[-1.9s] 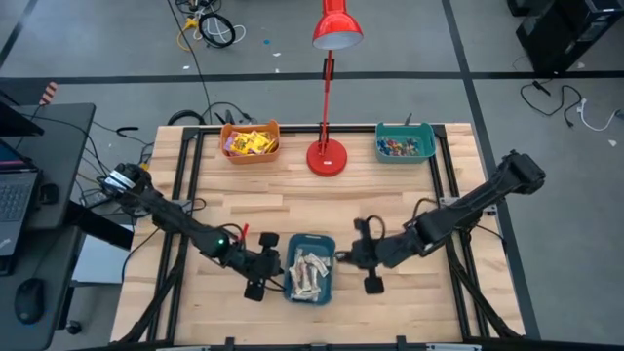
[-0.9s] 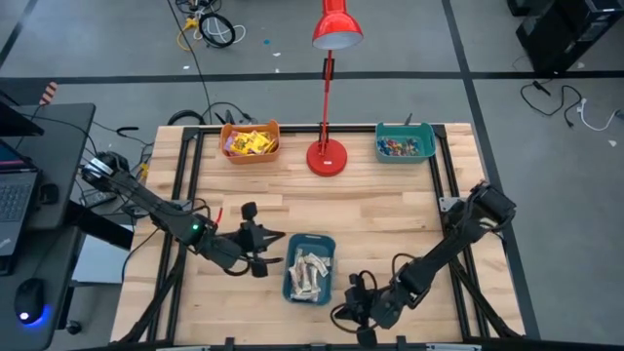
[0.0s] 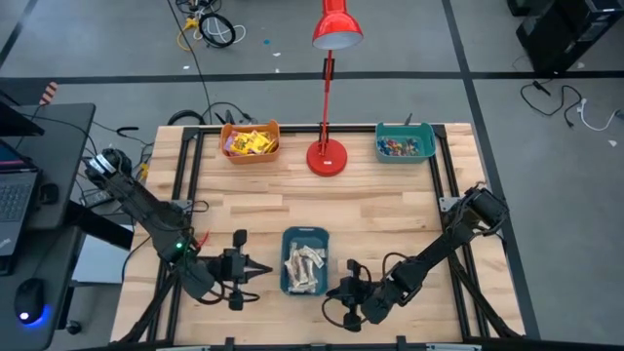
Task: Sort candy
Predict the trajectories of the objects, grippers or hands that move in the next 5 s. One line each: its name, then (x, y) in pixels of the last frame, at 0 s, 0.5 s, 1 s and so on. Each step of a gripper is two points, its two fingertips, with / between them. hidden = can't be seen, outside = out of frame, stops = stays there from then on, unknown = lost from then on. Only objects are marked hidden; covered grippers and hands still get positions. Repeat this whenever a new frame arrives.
blue basket of white candy packets: (304, 261) (295, 253) (285, 247) (276, 243) (270, 240) (270, 240) (270, 240) (264, 243) (255, 249) (257, 253) (258, 256)
robot's left gripper: (272, 269)/(272, 269) (266, 265)/(266, 265) (259, 267)/(259, 267) (255, 274)/(255, 274) (253, 285)/(253, 285) (263, 283)/(263, 283) (268, 274)/(268, 274) (261, 275)/(261, 275) (255, 282)/(255, 282) (252, 283)/(252, 283) (252, 275)/(252, 275)
robot's right gripper: (327, 296)/(327, 296) (322, 281)/(322, 281) (314, 270)/(314, 270) (307, 264)/(307, 264) (302, 260)/(302, 260) (309, 245)/(309, 245) (307, 247)/(307, 247) (309, 247)/(309, 247) (307, 247)/(307, 247) (305, 247)/(305, 247) (295, 251)/(295, 251)

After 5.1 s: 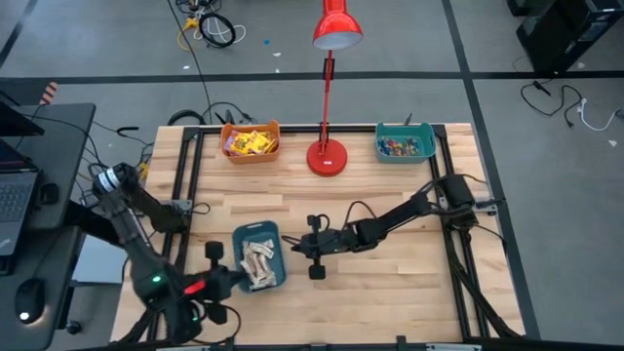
robot's left gripper: (249, 274)/(249, 274) (231, 272)/(231, 272) (232, 265)/(232, 265) (237, 273)/(237, 273) (251, 245)/(251, 245) (239, 250)/(239, 250) (226, 250)/(226, 250) (245, 250)/(245, 250) (247, 244)/(247, 244) (236, 247)/(236, 247) (232, 249)/(232, 249)
robot's right gripper: (292, 249)/(292, 249) (280, 251)/(280, 251) (280, 262)/(280, 262) (283, 259)/(283, 259) (304, 229)/(304, 229) (318, 223)/(318, 223) stops

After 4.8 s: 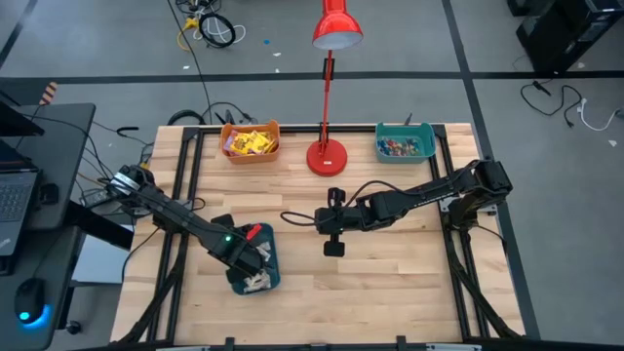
blue basket of white candy packets: (253, 259) (248, 258) (244, 256) (241, 255) (241, 255) (241, 255) (238, 256) (234, 258) stops
robot's left gripper: (234, 248)/(234, 248) (225, 248)/(225, 248) (216, 243)/(216, 243) (243, 281)/(243, 281) (235, 289)/(235, 289) (236, 280)/(236, 280) (228, 285)/(228, 285) (213, 277)/(213, 277) (212, 275)/(212, 275) (229, 259)/(229, 259) (225, 245)/(225, 245)
robot's right gripper: (317, 224)/(317, 224) (316, 224)/(316, 224) (315, 224)/(315, 224) (315, 225)/(315, 225) (314, 226)/(314, 226) (314, 226)/(314, 226) (314, 226)/(314, 226) (314, 226)/(314, 226) (312, 224)/(312, 224) (295, 198)/(295, 198) (272, 170)/(272, 170)

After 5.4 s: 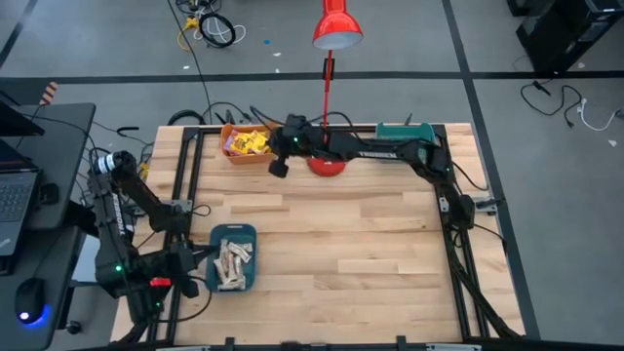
robot's right gripper: (266, 144)/(266, 144) (272, 141)/(272, 141) (275, 145)/(275, 145) (274, 148)/(274, 148) (274, 152)/(274, 152) (272, 154)/(272, 154) (265, 137)/(265, 137) (259, 142)/(259, 142) (269, 154)/(269, 154) (271, 156)/(271, 156) (265, 165)/(265, 165)

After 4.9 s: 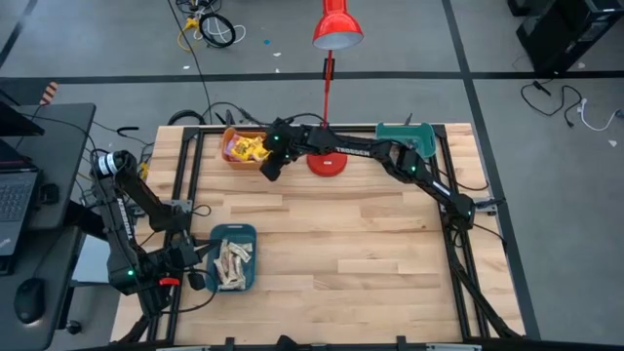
robot's right gripper: (267, 162)/(267, 162) (272, 141)/(272, 141) (282, 144)/(282, 144) (281, 153)/(281, 153) (283, 151)/(283, 151) (278, 161)/(278, 161) (271, 168)/(271, 168) (271, 164)/(271, 164) (267, 170)/(267, 170) (269, 172)/(269, 172) (264, 178)/(264, 178)

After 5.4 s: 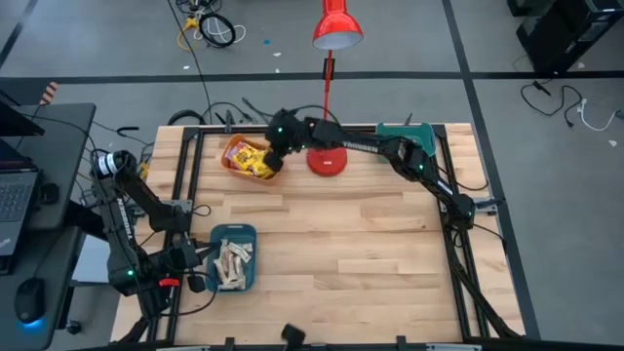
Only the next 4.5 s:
robot's right gripper: (268, 148)/(268, 148) (282, 150)/(282, 150) (278, 166)/(278, 166) (268, 173)/(268, 173) (271, 176)/(271, 176) (264, 172)/(264, 172) (271, 174)/(271, 174) (277, 177)/(277, 177) (280, 174)/(280, 174) (282, 175)/(282, 175)

